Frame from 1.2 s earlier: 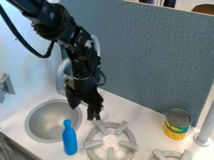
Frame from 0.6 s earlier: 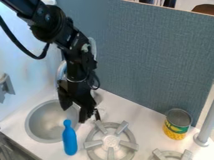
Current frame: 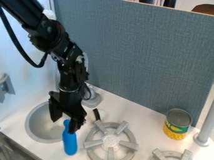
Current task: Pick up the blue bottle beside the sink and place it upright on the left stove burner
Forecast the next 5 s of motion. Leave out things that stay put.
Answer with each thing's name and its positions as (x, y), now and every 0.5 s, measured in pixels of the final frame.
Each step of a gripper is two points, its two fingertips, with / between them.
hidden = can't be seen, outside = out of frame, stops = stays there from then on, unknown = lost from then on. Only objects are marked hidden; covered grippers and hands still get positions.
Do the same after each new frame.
blue bottle: (70, 139) (70, 139) (70, 136) (82, 122) (100, 113) (108, 119) (109, 124) (110, 128) (112, 129) (113, 131) (113, 131)
black robot gripper: (56, 120)/(71, 133) (59, 126)/(72, 137) (63, 125)/(71, 130) (75, 111)/(81, 115) (93, 102)/(100, 106) (102, 109)/(108, 113) (104, 113)/(110, 117) (105, 116)/(112, 121) (105, 118)/(115, 125) (104, 119)/(118, 129) (98, 106)/(114, 117)

